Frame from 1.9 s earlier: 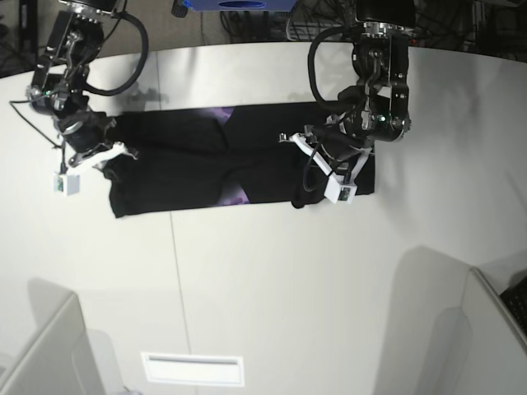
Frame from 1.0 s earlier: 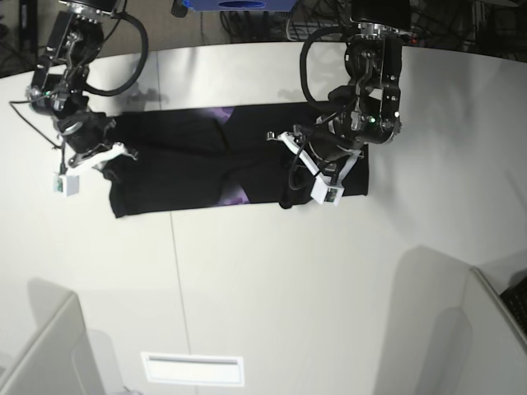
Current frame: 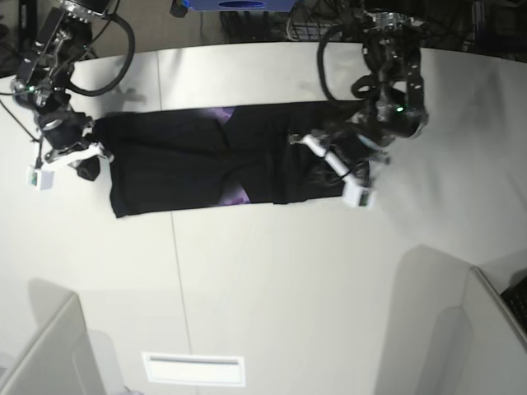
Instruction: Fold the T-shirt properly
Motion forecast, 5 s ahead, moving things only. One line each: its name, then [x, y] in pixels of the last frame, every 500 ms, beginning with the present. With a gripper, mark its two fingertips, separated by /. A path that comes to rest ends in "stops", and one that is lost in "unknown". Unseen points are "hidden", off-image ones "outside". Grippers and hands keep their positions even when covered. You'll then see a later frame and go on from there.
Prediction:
black T-shirt with sun print: [238, 157] [238, 157] [238, 157] [238, 157] [246, 161] [254, 165] [267, 168] [273, 168] stops
robot's left gripper: [311, 180]/[300, 178] [474, 140]/[474, 140] [421, 124]/[421, 124] [386, 140]/[385, 140] [334, 157]/[334, 157] [319, 166]/[319, 166] [323, 164]/[323, 164] [336, 165]/[336, 165] [343, 156]/[343, 156] [406, 126]/[406, 126] [409, 125]/[409, 125]
robot's right gripper: [91, 183]/[90, 183] [125, 195]/[101, 181] [126, 182]/[104, 167] [146, 177]/[125, 166] [127, 178]/[124, 177] [168, 199]/[165, 199] [248, 185]/[245, 185] [272, 186]/[268, 186] [291, 184]/[288, 184] [294, 186]/[290, 185] [299, 185]/[286, 183]

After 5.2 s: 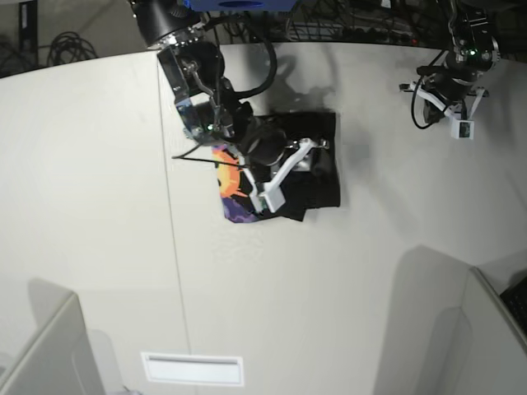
black T-shirt with sun print: [277, 166] [283, 164] [286, 163] [286, 163] [283, 164] [293, 163] [295, 158] [286, 153] stops
robot's left gripper: [424, 122]/[424, 122] [454, 122]/[454, 122] [401, 153]/[384, 150] [362, 165]/[327, 164] [316, 171]/[294, 174] [311, 181]/[305, 178] [305, 190]/[304, 181] [277, 181]/[278, 173] [277, 180]/[277, 172] [282, 218]/[280, 179] [317, 257]/[300, 234]
robot's right gripper: [321, 177]/[299, 177] [392, 173]/[370, 184] [233, 203]/[233, 203] [217, 190]/[217, 190] [186, 190]/[186, 190] [133, 171]/[133, 171] [124, 160]/[123, 160] [124, 159]/[124, 159] [123, 159]/[123, 159] [125, 158]/[125, 158] [129, 137]/[129, 137]

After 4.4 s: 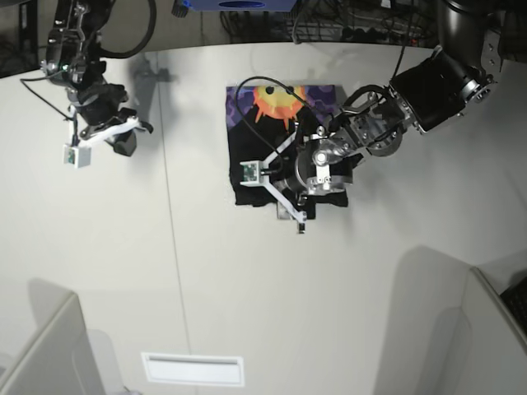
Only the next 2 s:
robot's left gripper: [279, 202]/[279, 169] [298, 279]/[276, 235] [411, 145]/[411, 145] outside outside
robot's right gripper: [125, 159]/[125, 159] [131, 148]/[131, 148] [100, 77]/[99, 77] outside outside

